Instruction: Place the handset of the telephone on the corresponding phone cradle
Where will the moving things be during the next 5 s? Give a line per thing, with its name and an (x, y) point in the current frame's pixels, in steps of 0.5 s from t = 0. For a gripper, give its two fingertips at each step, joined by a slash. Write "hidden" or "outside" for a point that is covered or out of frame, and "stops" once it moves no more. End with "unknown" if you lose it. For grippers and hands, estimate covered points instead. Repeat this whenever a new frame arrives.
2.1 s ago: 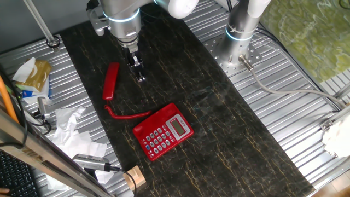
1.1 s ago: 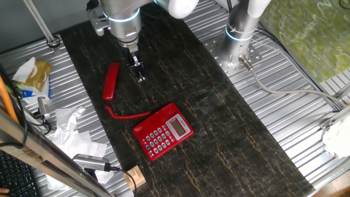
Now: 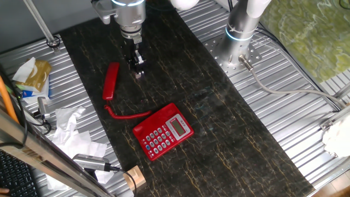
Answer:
gripper: (137, 76)/(132, 70) (136, 77)/(131, 71) (136, 77)/(130, 71) (132, 79)/(127, 72) (129, 79)/(124, 72) (126, 76)/(120, 70) (121, 75)/(116, 69) (116, 75)/(110, 70) (113, 76)/(107, 70) stops

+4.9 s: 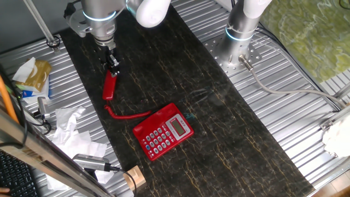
gripper: (113, 76)/(107, 71) (113, 74)/(107, 69) (112, 74)/(107, 70) (113, 74)/(107, 69) (113, 74)/(107, 68) (112, 75)/(105, 68) (111, 79)/(99, 68) (108, 82)/(96, 72) (108, 83)/(96, 73) (112, 87)/(97, 75) (113, 88)/(99, 78)

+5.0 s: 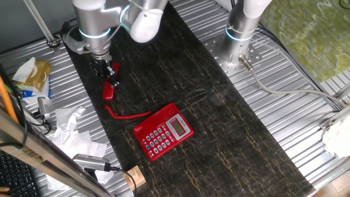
red telephone handset: (111, 81) (111, 81) (111, 81) (111, 81) (112, 81) (113, 80) (113, 80) (113, 78) (114, 79) (116, 83) (119, 86)
gripper: (112, 87)/(99, 77) (116, 87)/(99, 78) (118, 86)/(101, 79) (119, 85)/(103, 79) (119, 87)/(103, 80) (118, 86)/(105, 81) (115, 85)/(107, 82) (115, 84)/(107, 79) (114, 84)/(107, 79) (113, 87)/(109, 80) (116, 92)/(113, 85)

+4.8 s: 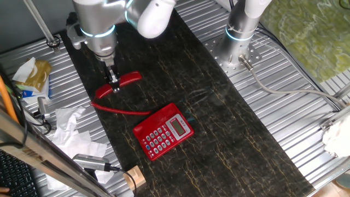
red telephone handset: (117, 84) (121, 89) (125, 95) (126, 97) (126, 100) (126, 100) (126, 100) (126, 100) (129, 101) (131, 102) (137, 108)
gripper: (116, 91)/(112, 84) (119, 97)/(116, 89) (123, 101)/(120, 93) (123, 107)/(119, 98) (123, 107)/(120, 99) (123, 107)/(119, 99) (124, 107)/(118, 99) (125, 106)/(118, 99) (125, 106)/(119, 99) (130, 110)/(125, 102) (136, 117)/(131, 108)

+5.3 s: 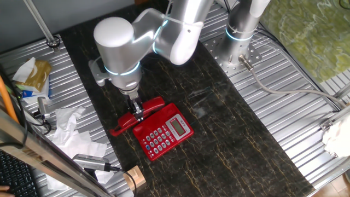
red telephone handset: (141, 112) (145, 114) (148, 116) (148, 116) (148, 116) (148, 115) (148, 115) (149, 114) (150, 113) (151, 113) (154, 114)
gripper: (138, 119)/(134, 110) (143, 122)/(139, 113) (146, 123)/(141, 114) (146, 123)/(142, 115) (146, 123)/(142, 115) (146, 123)/(142, 115) (147, 123)/(141, 115) (147, 122)/(141, 115) (147, 122)/(141, 115) (149, 121)/(144, 113) (154, 122)/(149, 114)

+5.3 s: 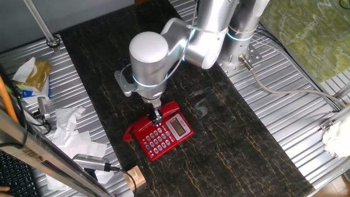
gripper: (155, 124)/(149, 116) (155, 124)/(150, 116) (154, 125)/(149, 117) (152, 126)/(147, 118) (152, 126)/(147, 118) (152, 126)/(147, 118) (152, 126)/(147, 118) (152, 126)/(147, 118) (152, 127)/(147, 119) (152, 128)/(146, 118) (150, 123)/(143, 112)

